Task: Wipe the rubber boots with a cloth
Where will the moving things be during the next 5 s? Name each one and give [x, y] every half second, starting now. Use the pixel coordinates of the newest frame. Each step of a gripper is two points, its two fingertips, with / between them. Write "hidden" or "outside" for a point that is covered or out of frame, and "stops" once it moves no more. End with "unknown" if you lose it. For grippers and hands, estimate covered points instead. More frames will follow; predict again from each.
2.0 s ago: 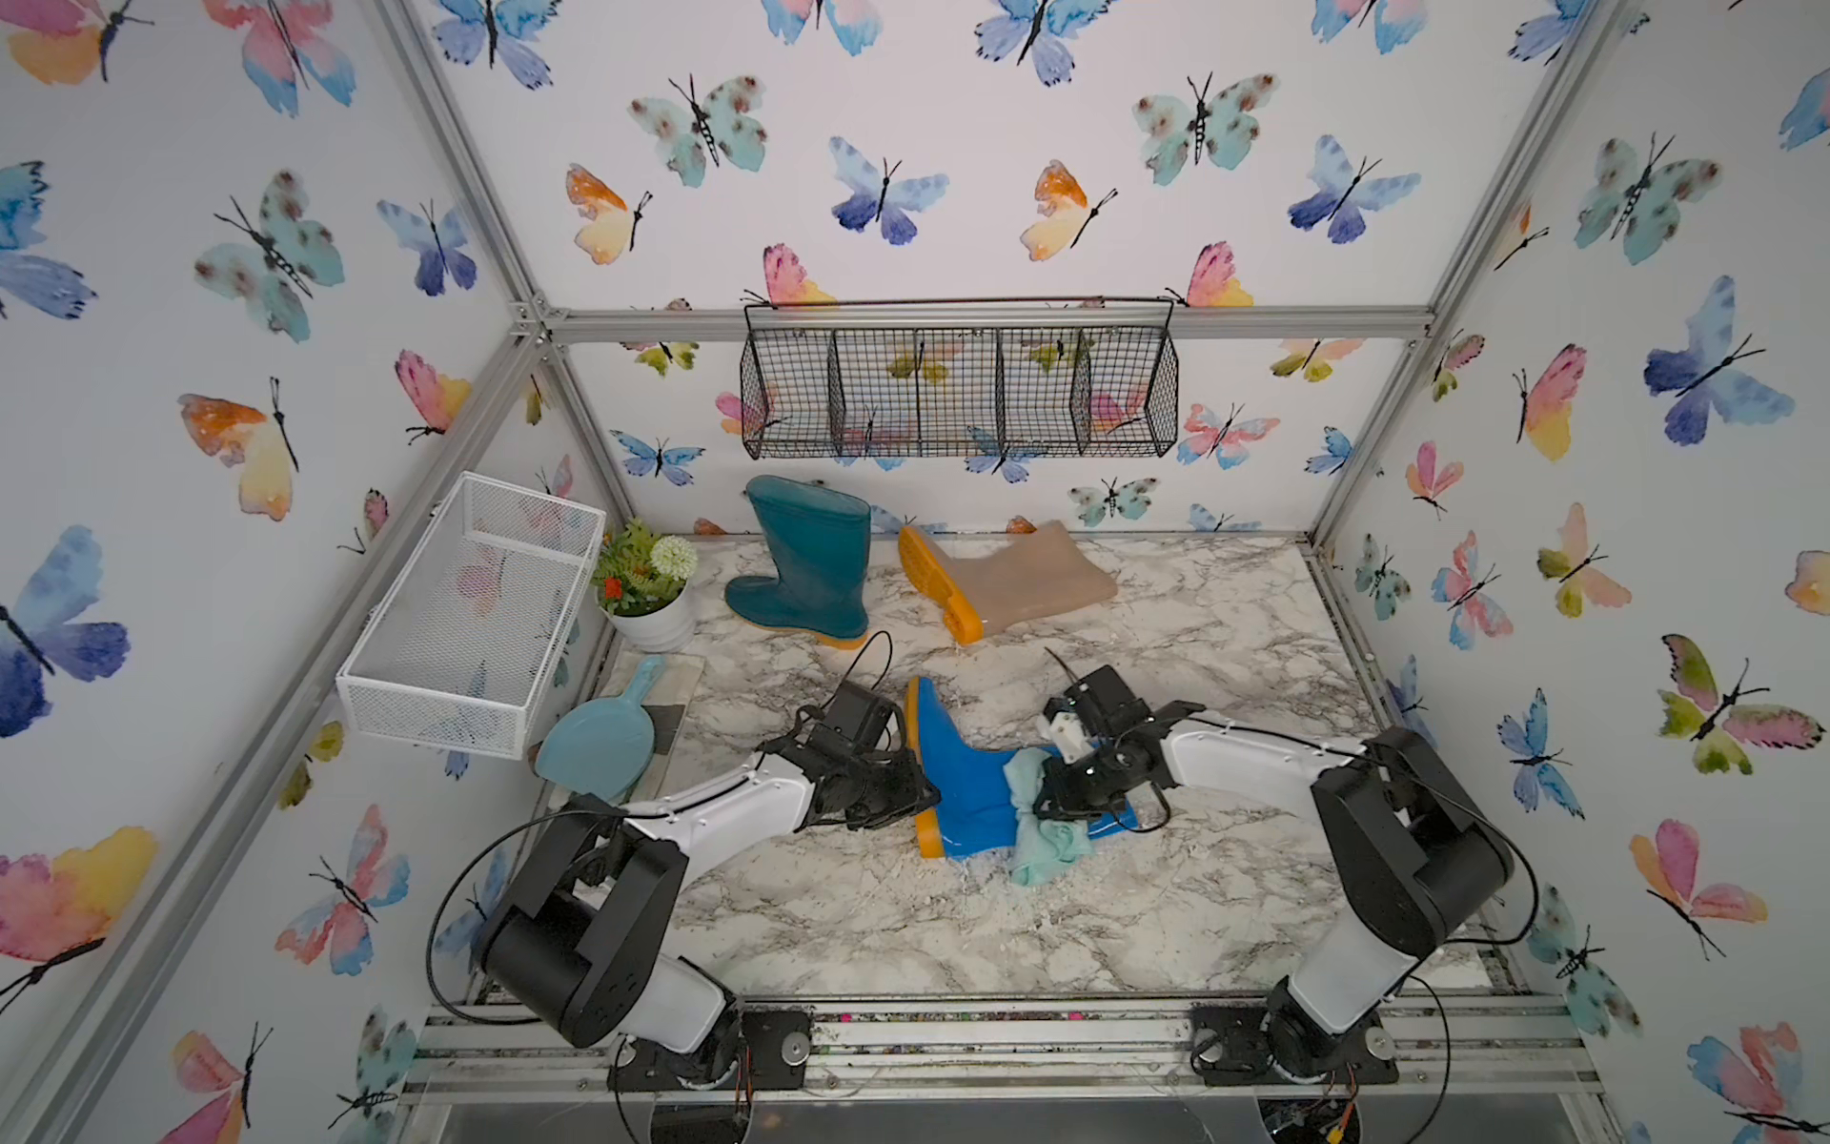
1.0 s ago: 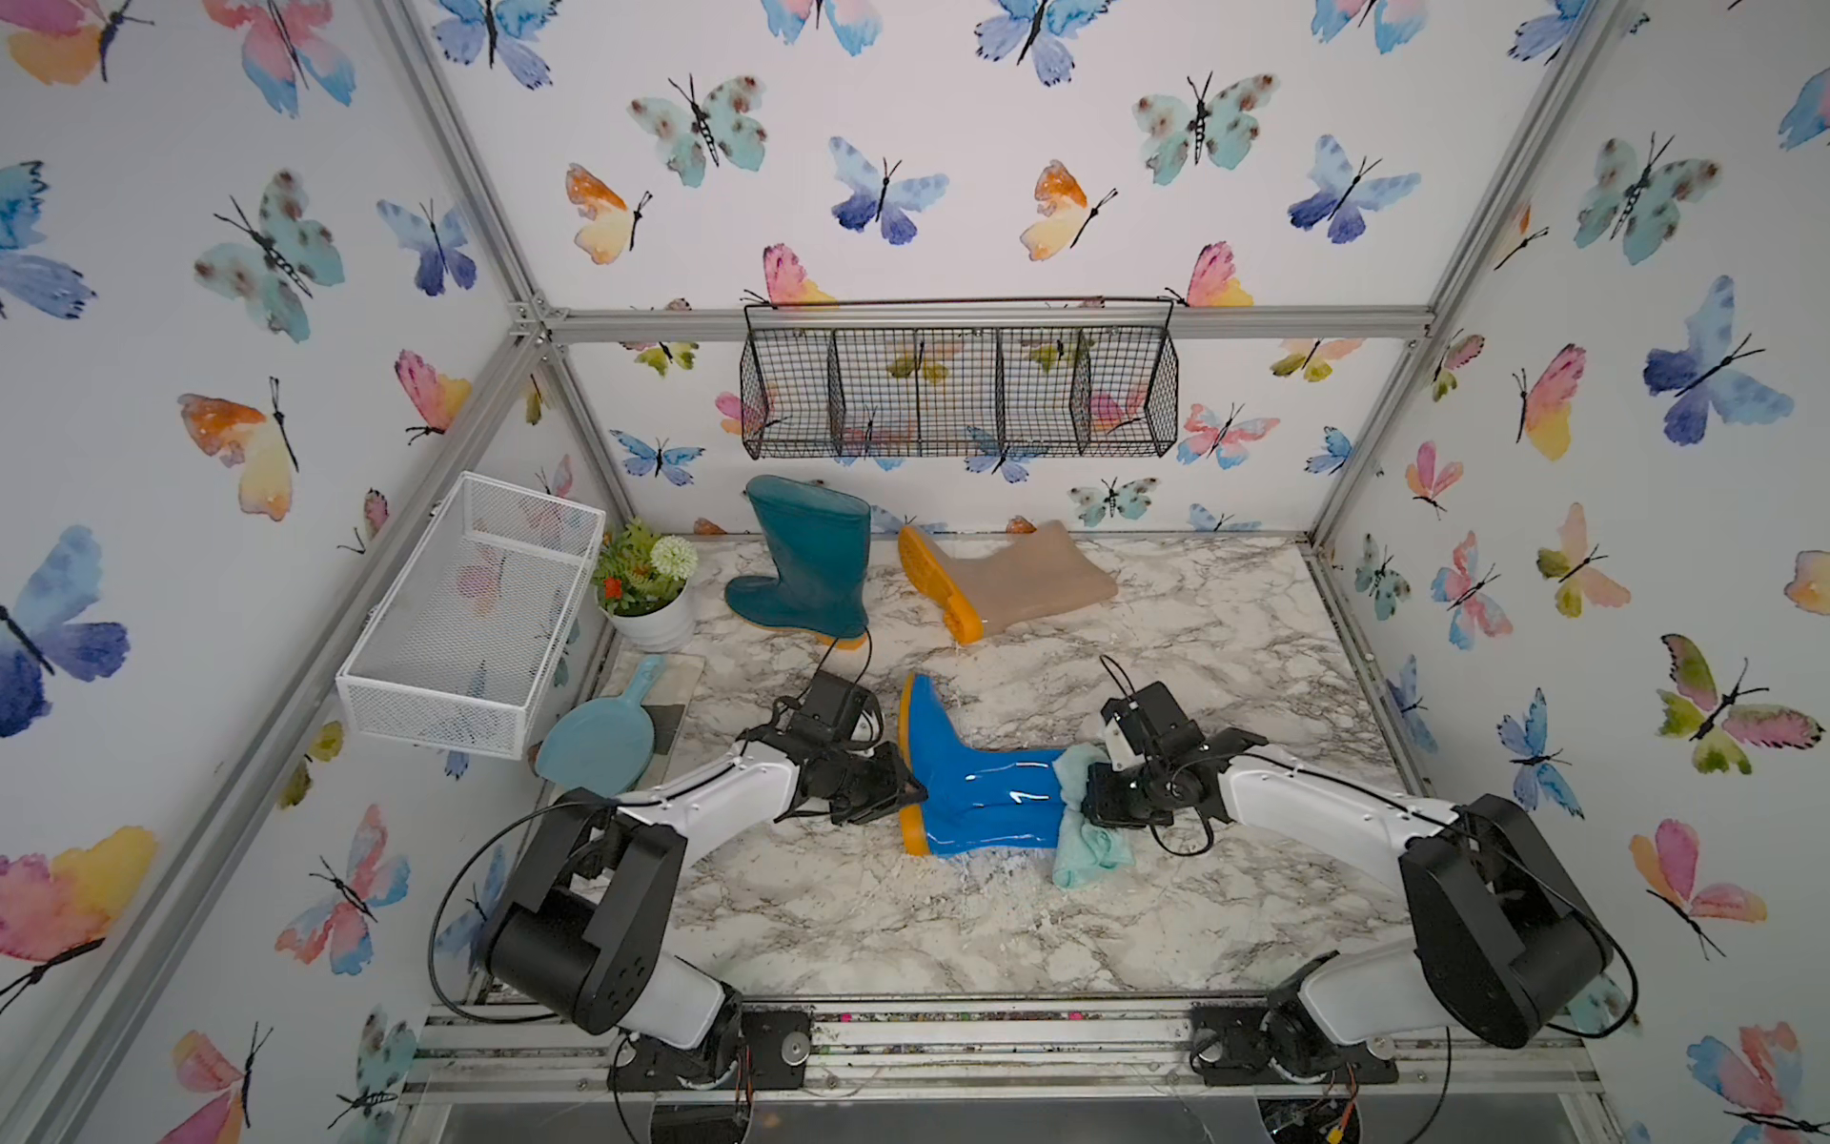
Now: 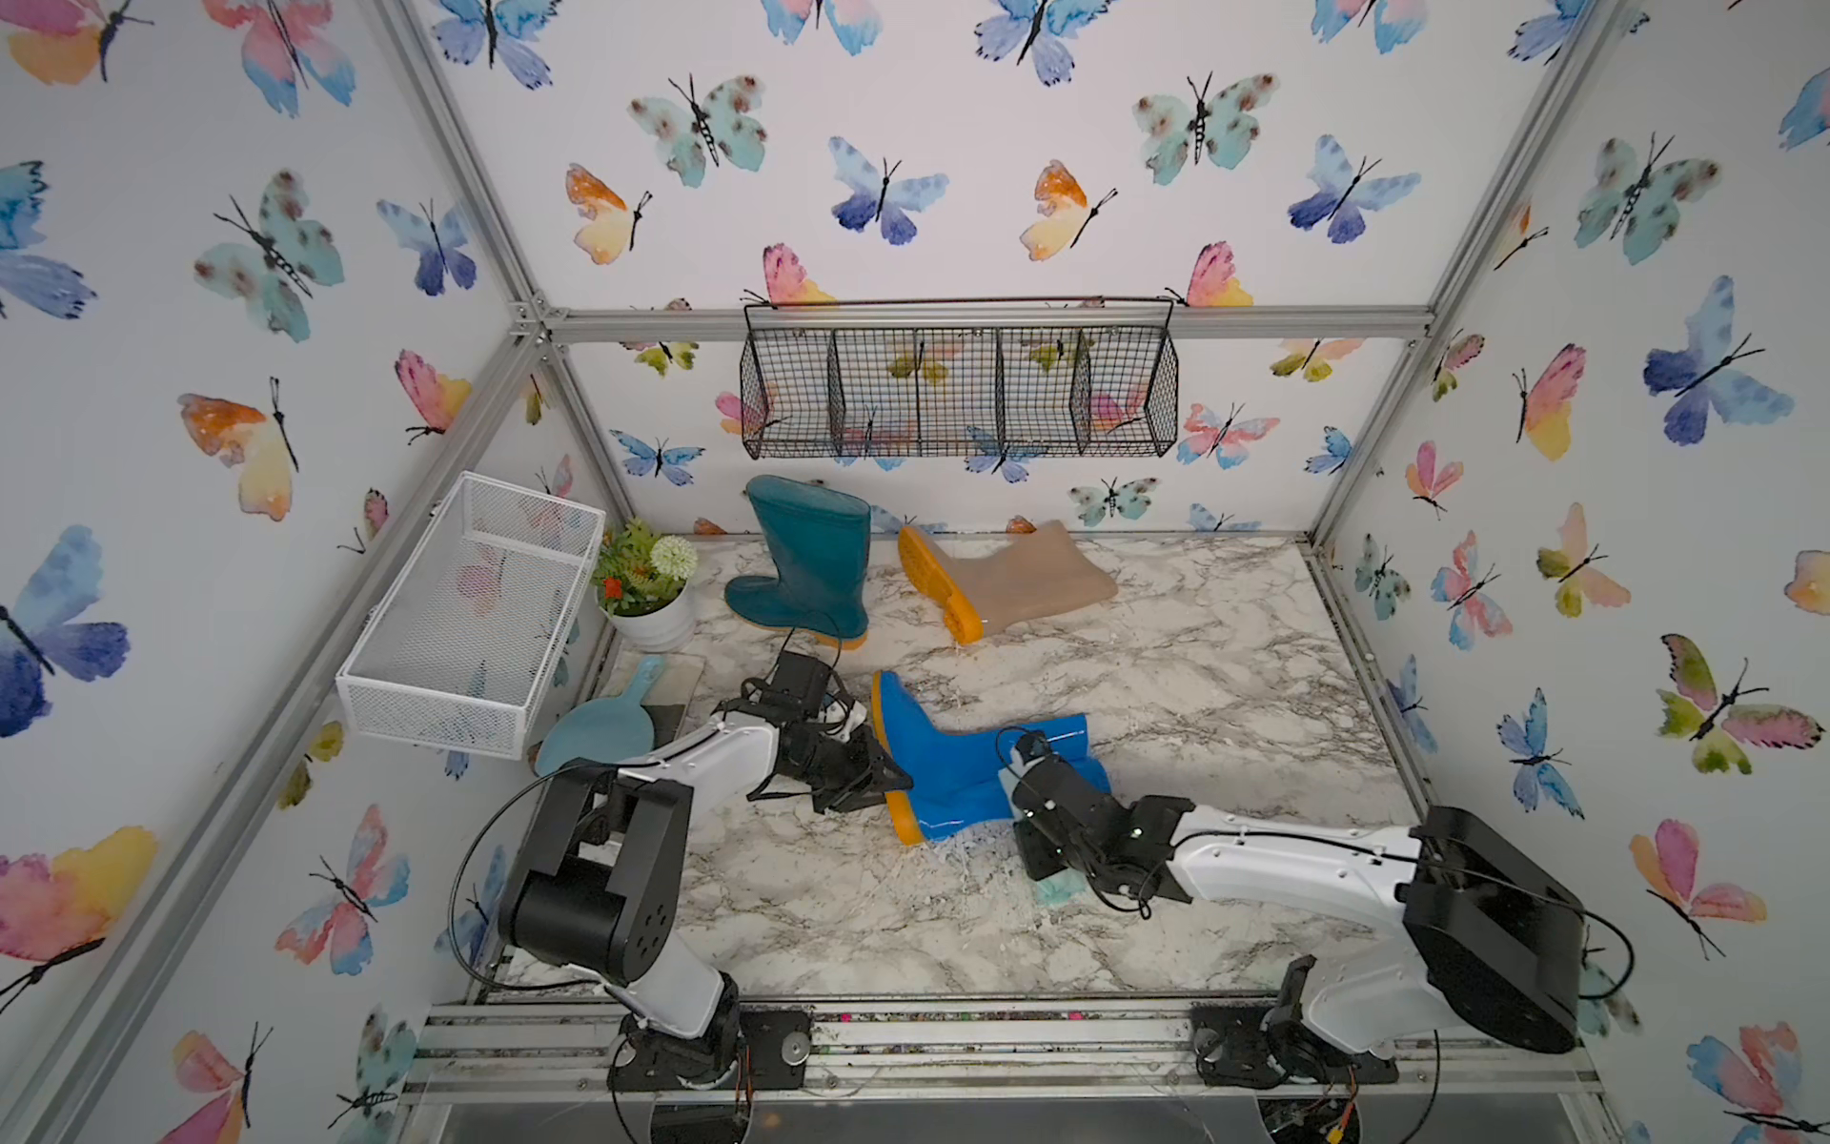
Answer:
blue rubber boot with orange sole: [972, 766] [971, 765] [969, 764] [1001, 787] [1021, 801] [1021, 801] [1021, 801] [1021, 799] [1019, 793] stops
light green cloth: [1047, 841] [1050, 822] [998, 812] [1037, 768] [1019, 725] [1000, 757] [989, 748] [985, 786] [980, 790] [987, 792] [975, 781]
robot's left gripper: [897, 795]/[910, 785] [899, 795]/[911, 784] [897, 799]/[910, 788] [911, 807]/[925, 799] [906, 780]/[943, 774] [922, 827]/[951, 820] [933, 819]/[944, 818] stops
robot's right gripper: [1023, 827]/[1029, 825] [1049, 799]/[1055, 797] [984, 807]/[990, 804] [1091, 771]/[1098, 771] [1014, 708]/[1020, 709] [977, 723]/[981, 724] [993, 769]/[997, 771] [978, 775]/[983, 778] [946, 725]/[951, 726] [969, 784]/[974, 784] [932, 734]/[937, 734]

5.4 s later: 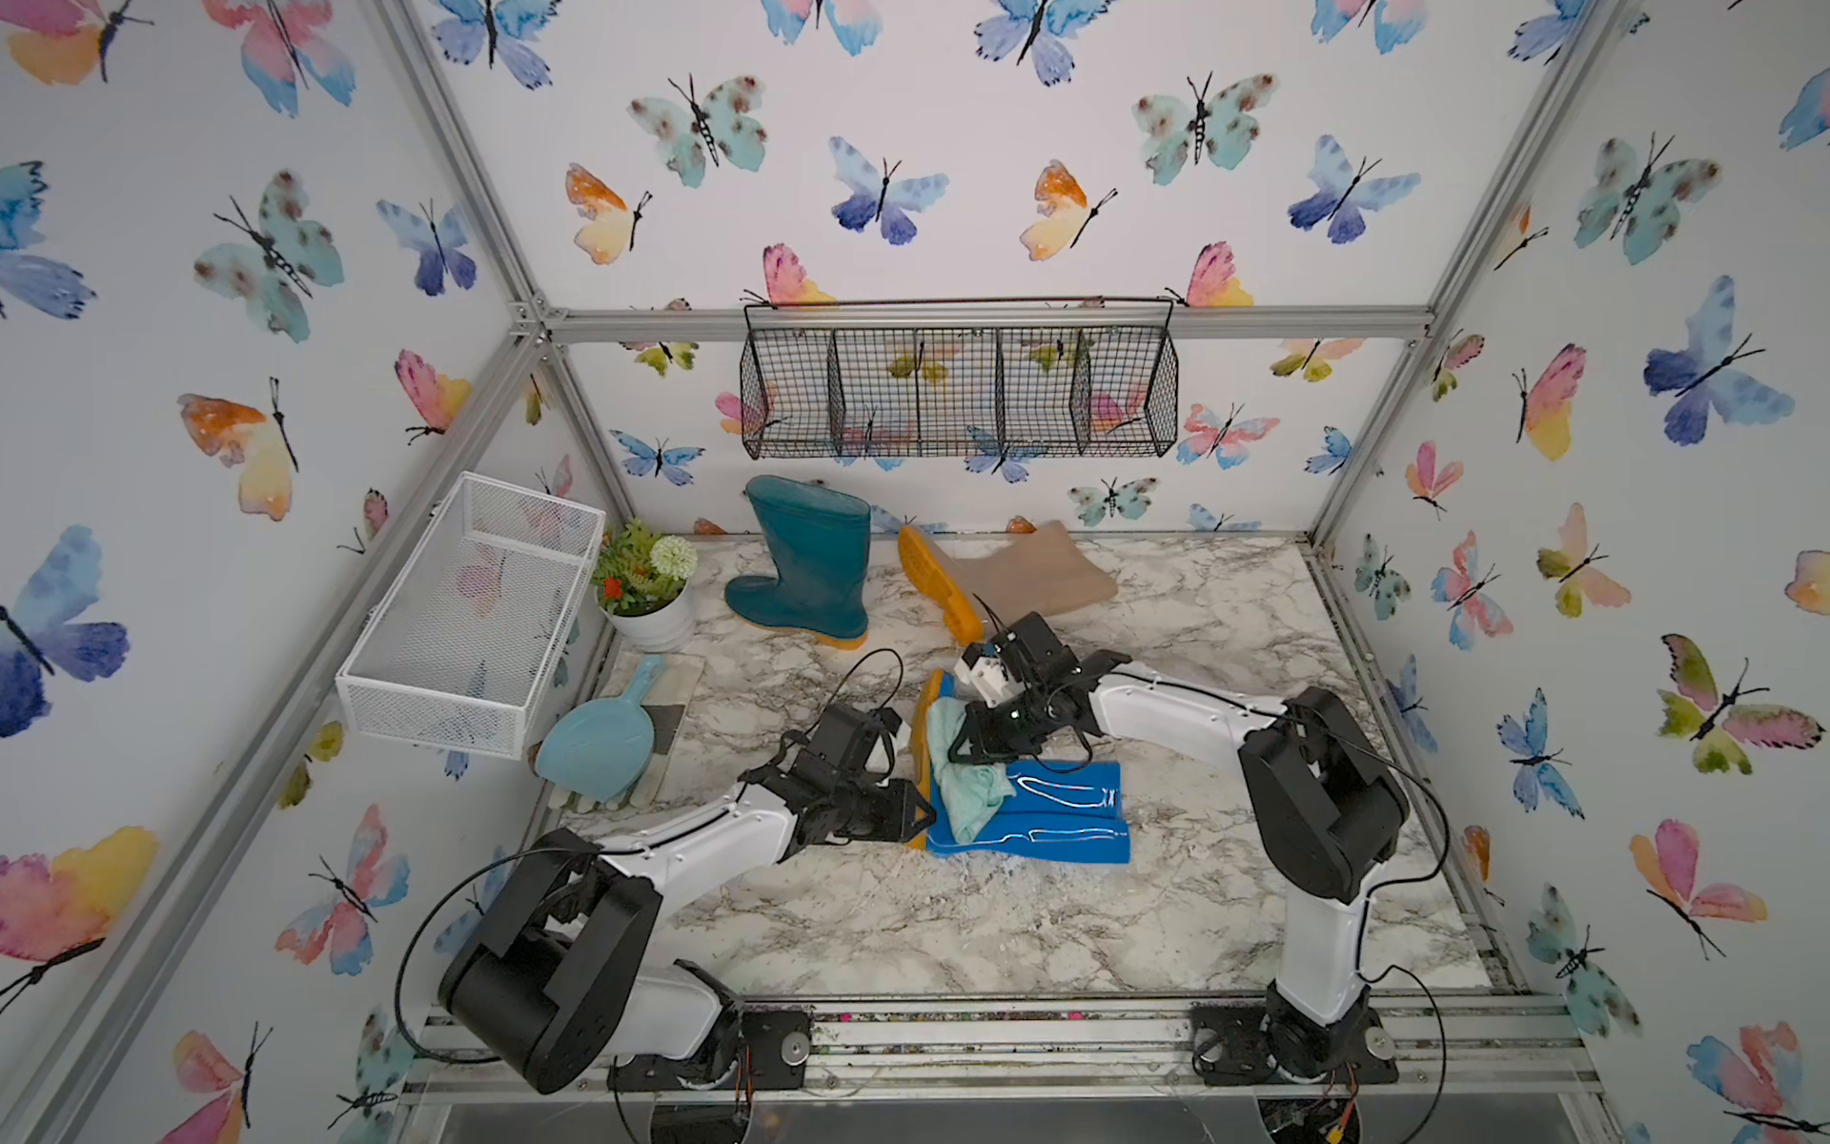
blue rubber boot with orange sole: [1009, 786] [1010, 792] [1013, 796] [1018, 809] [1018, 809] [1027, 793] [1040, 771] [1052, 749] [986, 792] [987, 788] [1004, 774]
light green cloth: [966, 772] [970, 776] [1037, 749] [1168, 772] [1217, 772] [1227, 779] [1227, 789] [1227, 798] [1198, 799] [1124, 813] [1100, 754]
robot's left gripper: [915, 818]/[931, 819] [921, 818]/[937, 818] [923, 820]/[939, 821] [901, 783]/[940, 789] [1039, 832]/[1071, 879] [1081, 855]/[1093, 881] [1138, 713]/[1141, 716] [982, 667]/[984, 667] [855, 767]/[894, 750] [837, 745]/[869, 728] [892, 802]/[917, 793]
robot's right gripper: [947, 759]/[952, 759] [947, 728]/[952, 728] [1022, 766]/[1028, 767] [1167, 744]/[1173, 746] [1227, 768]/[1232, 772] [1228, 785]/[1233, 789] [1233, 783]/[1238, 788] [1236, 785]/[1240, 790] [1197, 785]/[1202, 789] [1117, 800]/[1123, 804] [1095, 708]/[1101, 710]

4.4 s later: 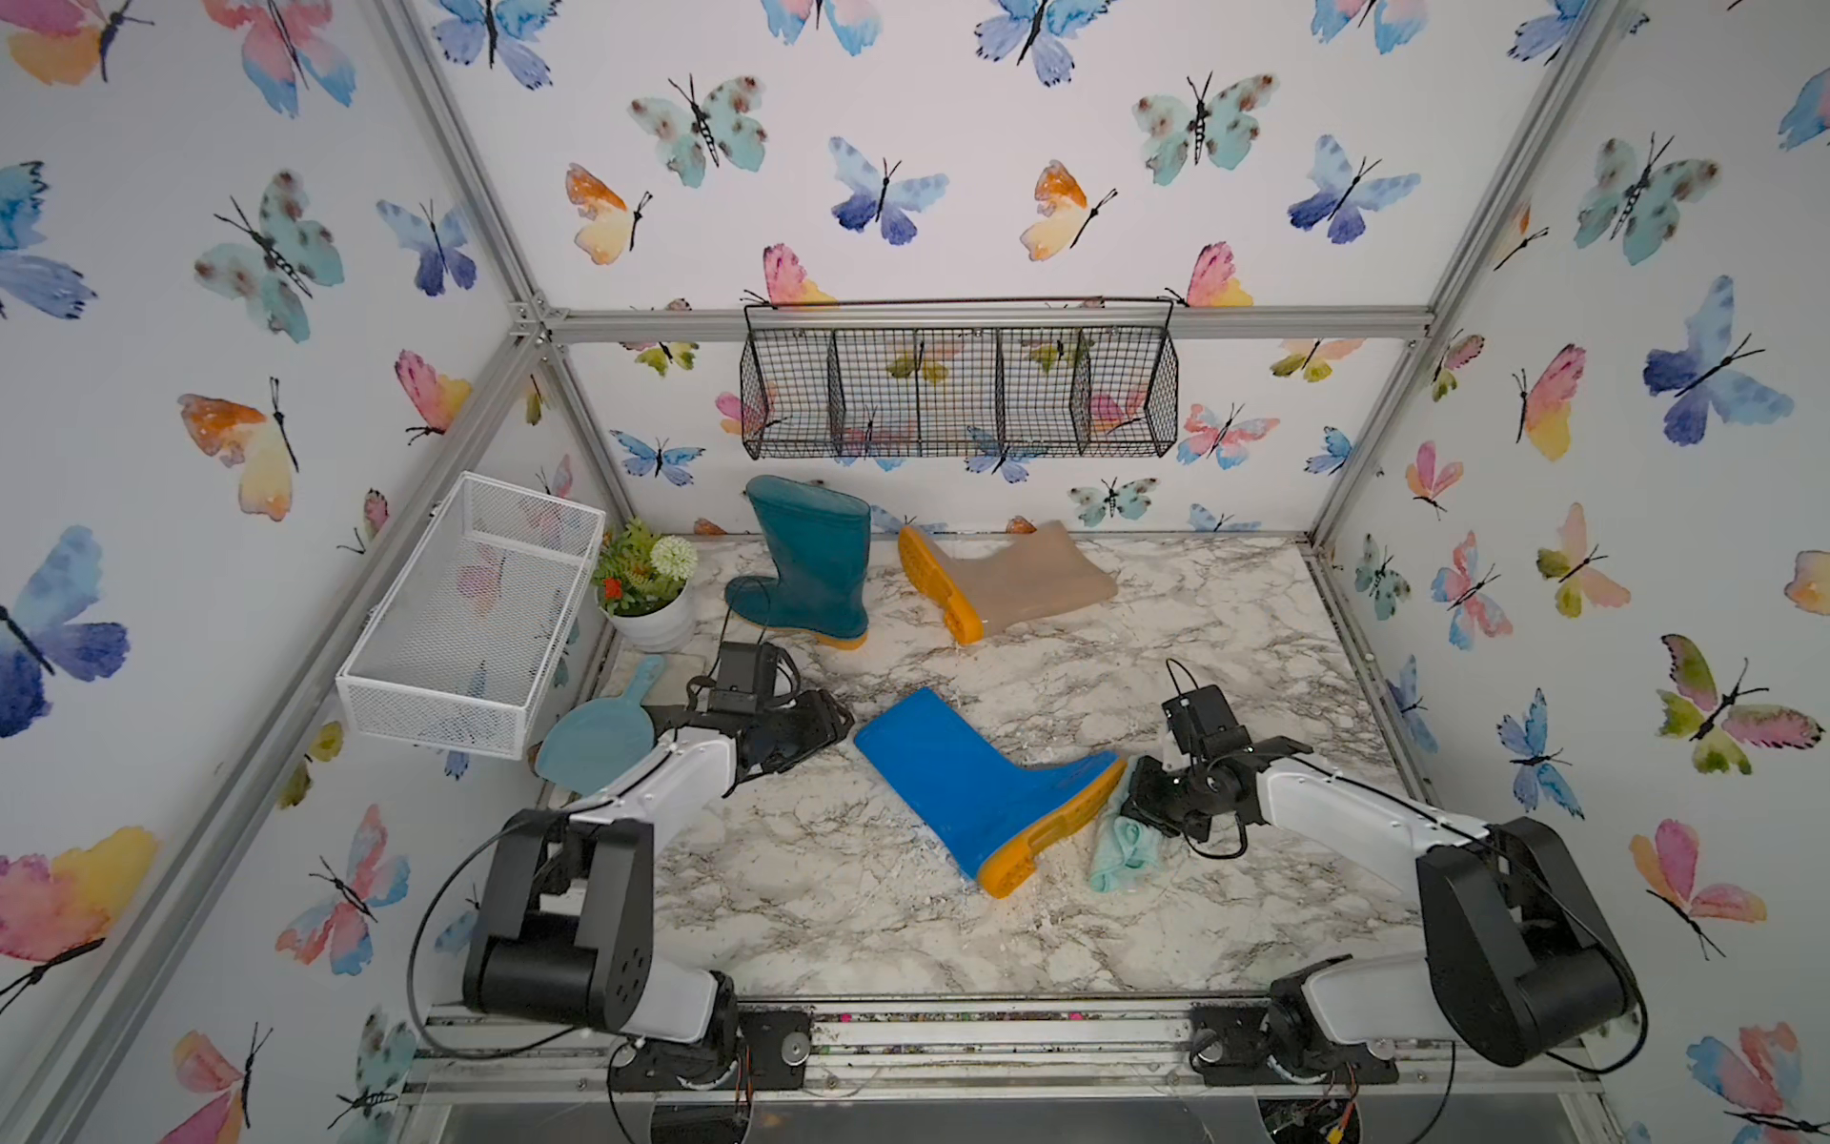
blue rubber boot with orange sole: [984, 792] [1001, 772] [1019, 782] [1037, 791] [1044, 795] [1048, 795] [1051, 796] [1039, 799] [1027, 802] [1017, 804] [1012, 804]
light green cloth: [1129, 827] [1104, 758] [1085, 739] [1066, 720] [987, 737] [982, 746] [984, 775] [982, 786] [978, 772] [973, 761] [966, 764]
robot's left gripper: [818, 738]/[852, 719] [877, 768]/[899, 757] [850, 799]/[876, 783] [907, 819]/[922, 805] [915, 811]/[935, 795] [942, 840]/[952, 826] [946, 812]/[948, 811] [927, 827]/[929, 826] [910, 839]/[912, 838] [908, 829]/[910, 828] [898, 822]/[900, 821]
robot's right gripper: [1124, 810]/[1130, 814] [1093, 724]/[1098, 727] [1101, 723]/[1107, 725] [1118, 693]/[1124, 696] [966, 728]/[972, 729] [974, 727]/[980, 728] [946, 800]/[954, 798] [970, 786]/[975, 785] [949, 784]/[953, 783] [905, 779]/[909, 778] [1004, 732]/[1009, 732]

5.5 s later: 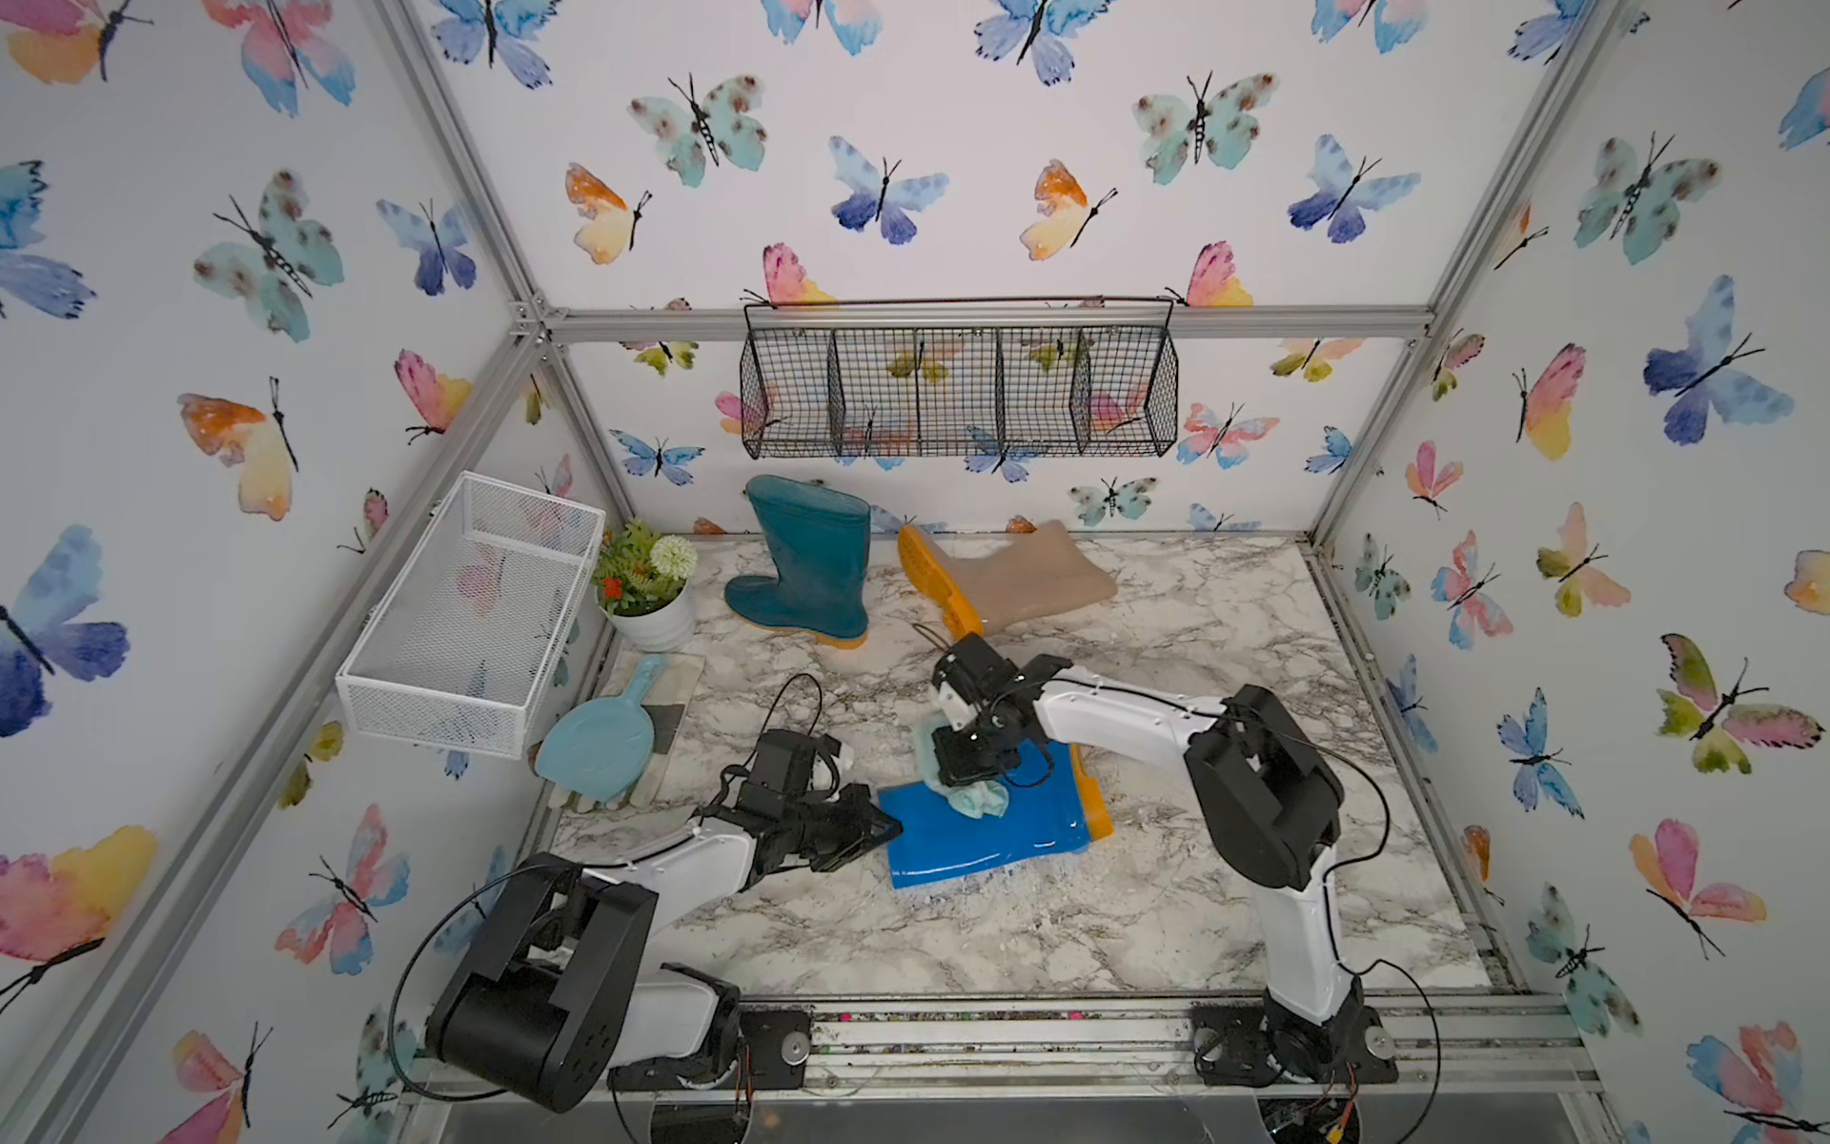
light green cloth: [958, 766] [966, 785] [996, 779] [960, 769] [1001, 752] [985, 783] [912, 820] [926, 843] [1003, 839] [1032, 836] [964, 861]
robot's right gripper: [945, 777]/[949, 776] [905, 796]/[909, 795] [1002, 768]/[1007, 768] [977, 776]/[981, 775] [945, 778]/[949, 777] [1012, 769]/[1016, 769] [905, 830]/[910, 829] [983, 820]/[988, 820] [1023, 823]/[1028, 824] [932, 844]/[937, 843] [935, 852]/[940, 851]

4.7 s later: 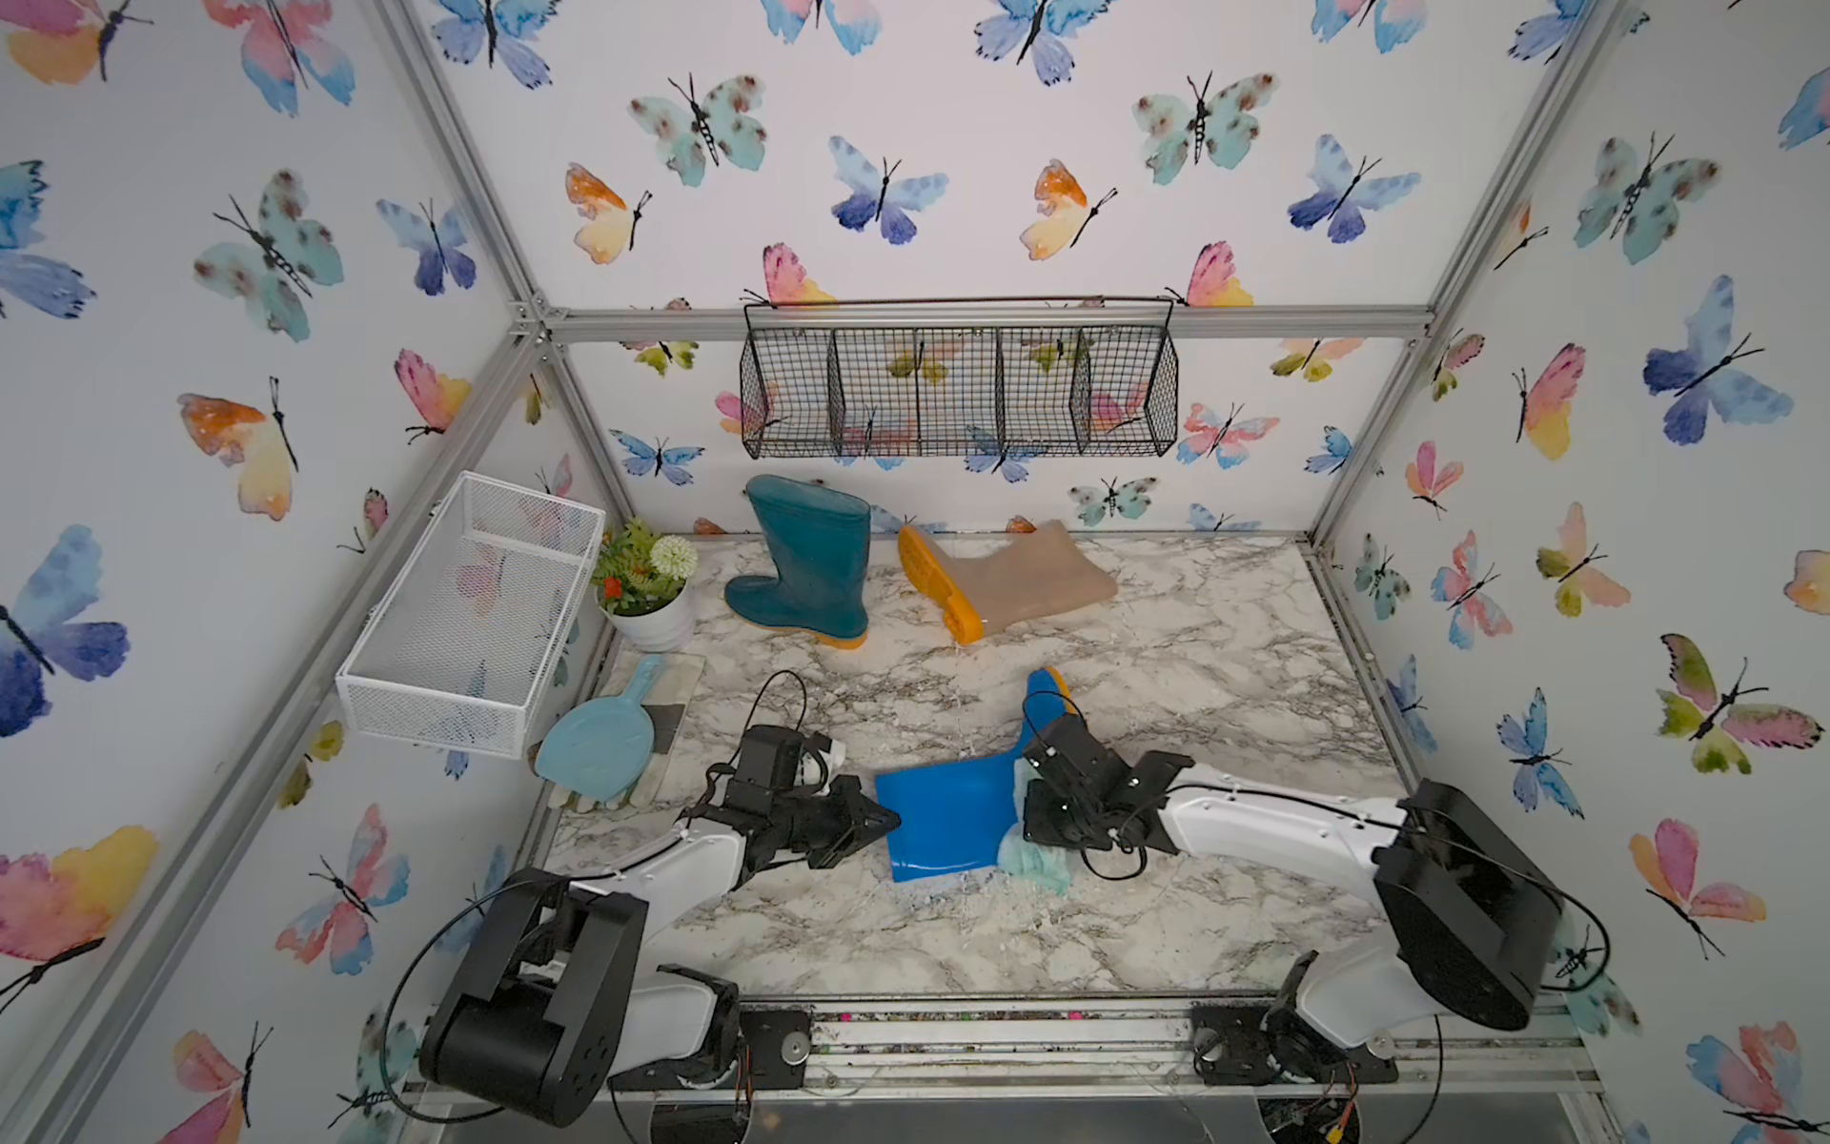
blue rubber boot with orange sole: [998, 795] [995, 792] [989, 786] [989, 785] [989, 784] [993, 782] [1006, 782] [1005, 800] [1004, 817] [1005, 826] [1006, 835]
light green cloth: [1038, 832] [915, 881] [1044, 852] [1053, 855] [1035, 854] [945, 828] [1002, 783] [1020, 766] [1038, 751] [1053, 745] [1068, 738]
robot's right gripper: [1031, 823]/[1036, 824] [893, 874]/[898, 871] [1023, 847]/[1028, 846] [917, 898]/[922, 895] [1002, 850]/[1006, 849] [963, 838]/[967, 836] [962, 789]/[967, 788] [1026, 679]/[1030, 678] [1021, 758]/[1026, 757] [1027, 725]/[1032, 724] [1061, 741]/[1066, 740]

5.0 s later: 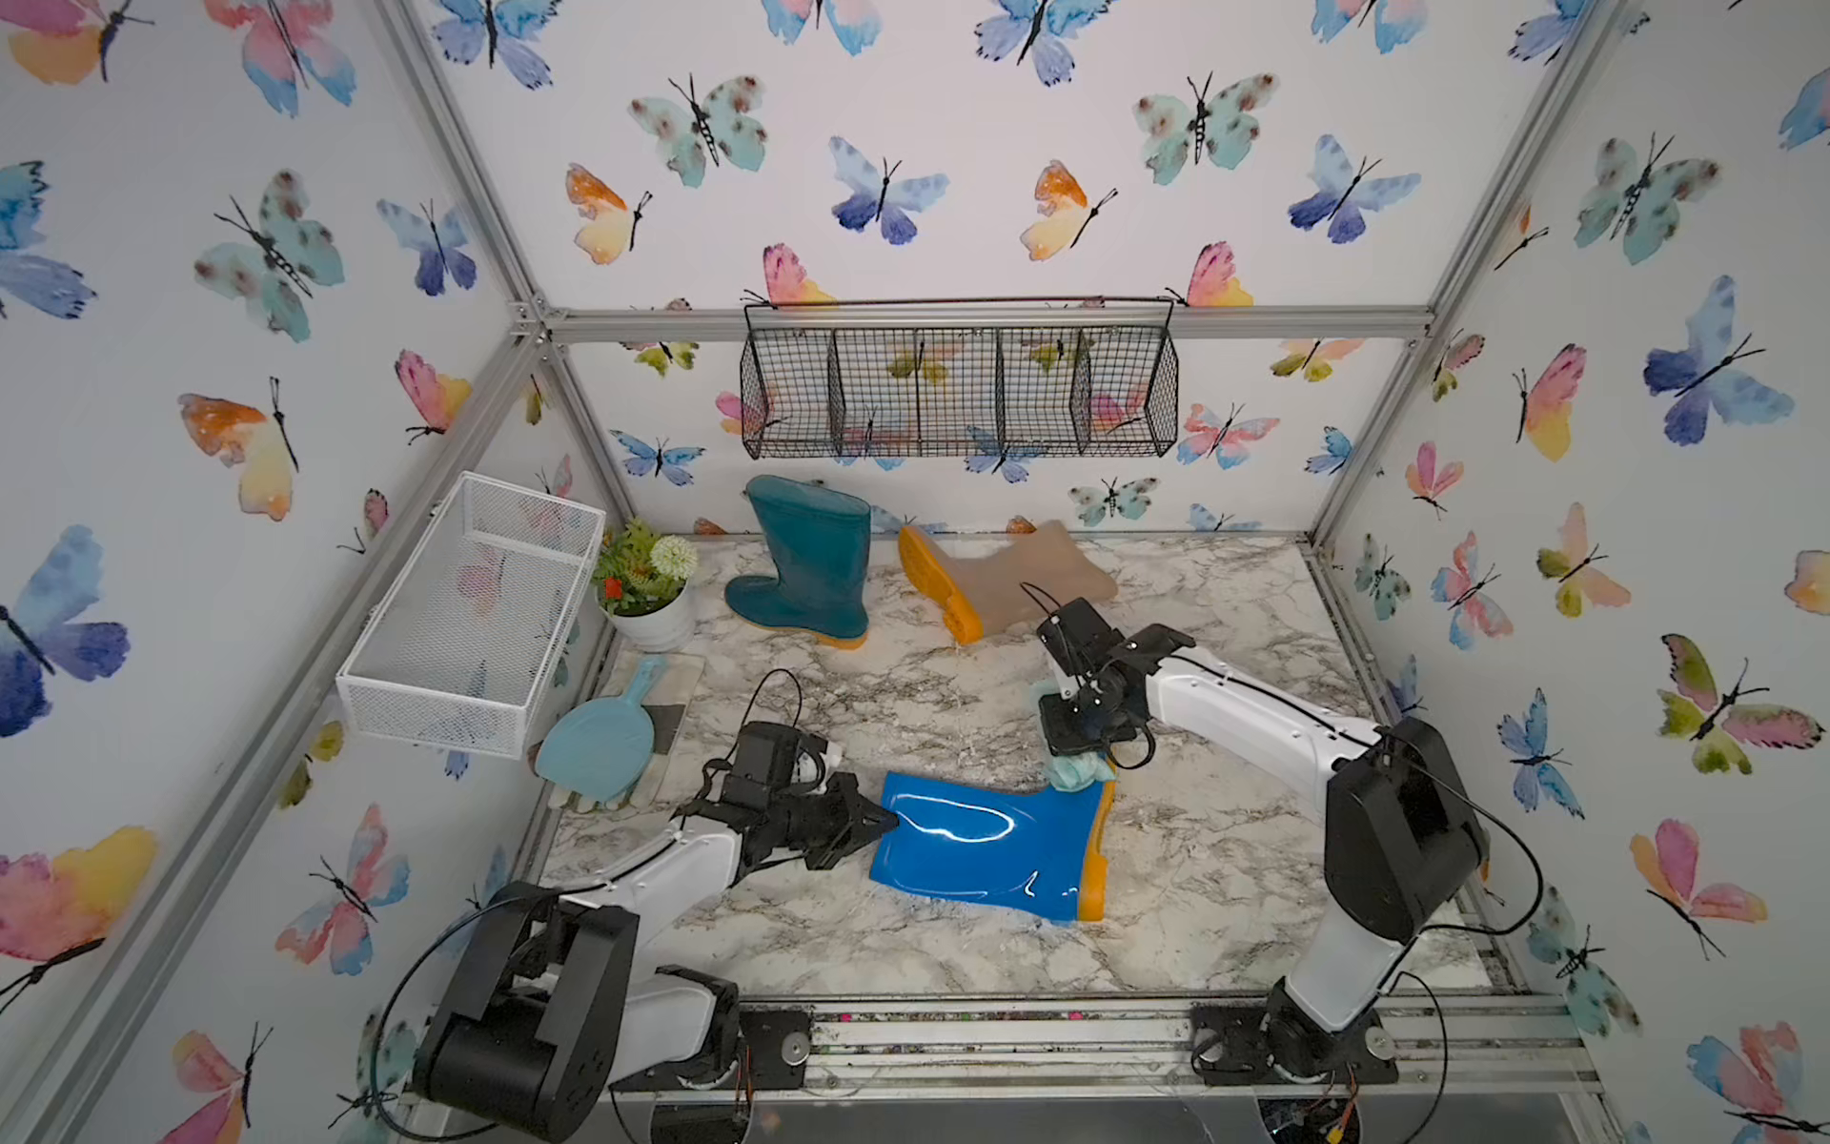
blue rubber boot with orange sole: [1006, 835] [1004, 838] [1004, 830] [1009, 780] [1004, 780] [1006, 783] [1006, 784] [1003, 776] [984, 757] [959, 734] [935, 711]
light green cloth: [1069, 738] [1038, 809] [1043, 852] [1073, 756] [1076, 810] [1046, 749] [1052, 713] [1097, 667] [1126, 683] [1142, 738] [1158, 794]
robot's left gripper: [893, 821]/[894, 820] [891, 827]/[893, 825] [893, 817]/[894, 815] [902, 792]/[903, 790] [898, 809]/[899, 807] [899, 802]/[900, 800] [896, 810]/[898, 809] [896, 804]/[897, 803] [908, 738]/[909, 737] [927, 701]/[928, 700] [929, 636]/[930, 635]
robot's right gripper: [1058, 744]/[1063, 744] [1034, 812]/[1039, 810] [1037, 830]/[1043, 829] [1069, 732]/[1074, 732] [1074, 841]/[1079, 841] [1032, 663]/[1037, 663] [1054, 727]/[1059, 728] [1030, 704]/[1034, 705] [1174, 705]/[1189, 712] [1172, 688]/[1221, 704] [1040, 727]/[1077, 717]

